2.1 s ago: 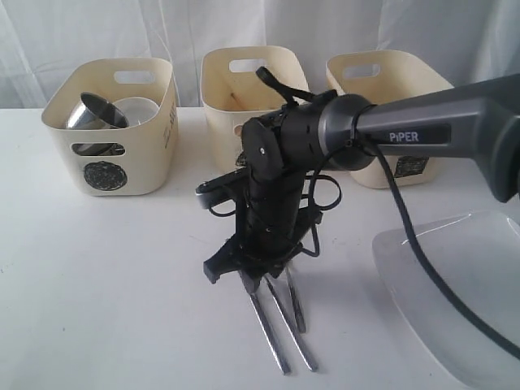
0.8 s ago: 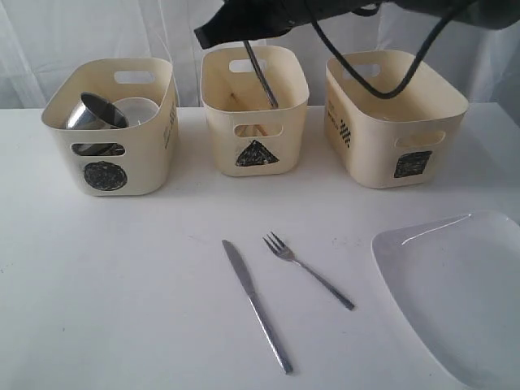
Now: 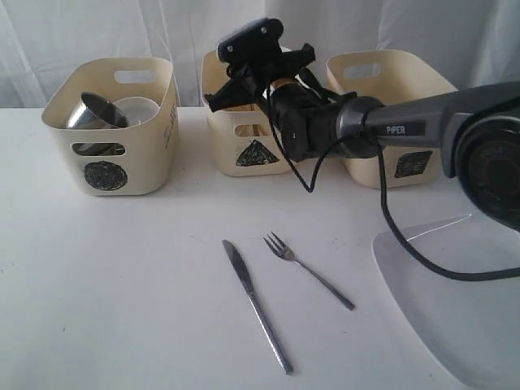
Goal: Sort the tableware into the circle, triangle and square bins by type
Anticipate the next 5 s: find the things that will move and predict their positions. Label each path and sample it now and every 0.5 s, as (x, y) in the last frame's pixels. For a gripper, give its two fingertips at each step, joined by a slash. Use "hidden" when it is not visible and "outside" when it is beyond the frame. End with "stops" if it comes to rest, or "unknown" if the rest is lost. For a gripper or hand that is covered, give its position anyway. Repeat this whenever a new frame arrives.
metal fork: (307, 269) (307, 269) (307, 269) (308, 268) (309, 267) (310, 266) (311, 269) (277, 206) (251, 96) (264, 39) hidden
black robot gripper: (244, 110)/(260, 107) (271, 163)/(287, 155) (298, 216)/(315, 203) (303, 239)/(319, 226) (302, 254)/(317, 243) (301, 270)/(315, 259) (305, 272)/(314, 266) (271, 207)/(279, 202) (248, 101)/(256, 96) (261, 61)/(271, 58) (253, 102)/(272, 99)

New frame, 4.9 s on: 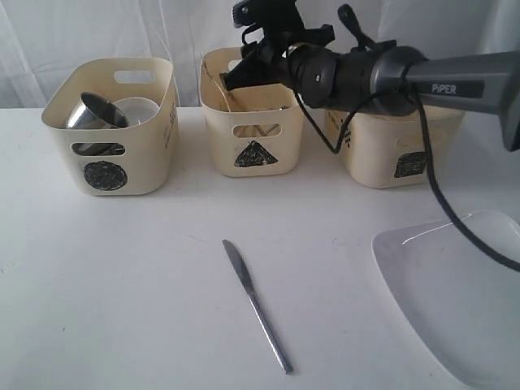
metal table knife: (256, 304) (256, 304) (256, 304) (256, 304) (256, 304) (256, 304) (237, 301) (235, 303) (234, 303) (230, 290) (202, 216)
black robot gripper: (253, 85)/(271, 83) (253, 171)/(274, 163) (252, 258)/(277, 243) (251, 344)/(280, 323) (260, 363)/(294, 340) (258, 360)/(288, 337) (236, 337)/(257, 328) (239, 333)/(254, 326) (242, 328)/(253, 323) (241, 314)/(251, 309) (219, 240)/(230, 235)

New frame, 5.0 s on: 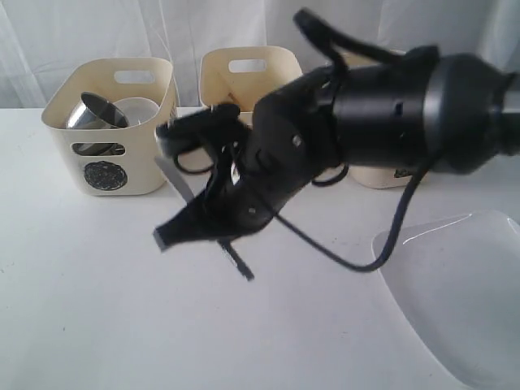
metal table knife: (203, 217) (183, 200) (169, 188) (169, 188) (169, 188) (169, 188) hidden (169, 188) hidden hidden (173, 188)
black robot gripper: (219, 243)/(229, 238) (232, 201)/(246, 196) (208, 193)/(222, 185) (147, 194)/(165, 188) (108, 197)/(131, 191) (106, 217)/(129, 212) (114, 225)/(134, 219) (127, 222)/(142, 215) (131, 230)/(149, 224) (137, 233)/(164, 226) (148, 221)/(181, 214)

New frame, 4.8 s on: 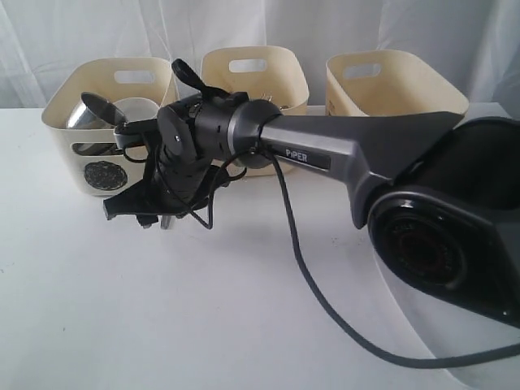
metal table knife: (173, 188) (173, 188) (171, 188) (174, 188) (183, 188) (184, 188) hidden (197, 199) (198, 200) (199, 201) (202, 202)
black robot gripper: (145, 226)/(179, 217) (153, 216)/(181, 210) (157, 220)/(173, 214) (152, 219)/(180, 215) (177, 222)/(197, 219) (187, 224)/(201, 221) (208, 236)/(219, 233) (210, 245)/(227, 237) (213, 244)/(229, 236) (217, 236)/(228, 230) (222, 232)/(231, 227)

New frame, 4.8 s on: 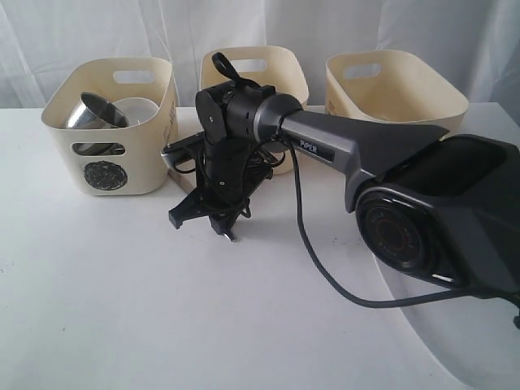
metal table knife: (199, 202) (206, 202) (212, 202) (212, 203) (211, 206) (211, 208) (211, 210) (209, 211) (213, 218) (217, 219) (222, 163)
black robot gripper: (219, 234)/(228, 229) (225, 230)/(235, 224) (232, 225)/(242, 220) (234, 228)/(244, 223) (236, 235)/(246, 229) (235, 238)/(251, 227) (210, 229)/(230, 218) (211, 225)/(223, 218) (217, 231)/(228, 225) (221, 231)/(232, 225) (227, 178)/(238, 172)

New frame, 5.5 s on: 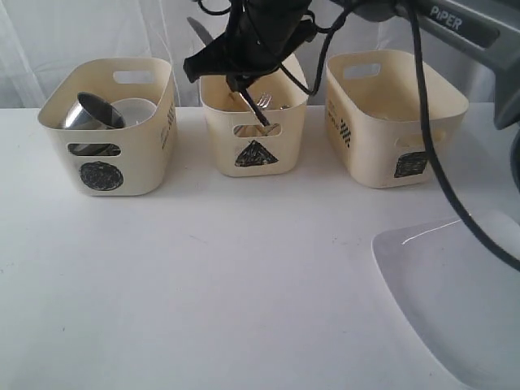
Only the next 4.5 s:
metal table knife: (228, 71) (224, 86) (221, 95) stops
black robot gripper: (235, 91)/(245, 86) (234, 85)/(250, 81) (242, 86)/(262, 81) (264, 96)/(283, 89) (286, 107)/(304, 97) (342, 165)/(361, 151) (397, 224)/(418, 204) (431, 258)/(452, 236) outside outside

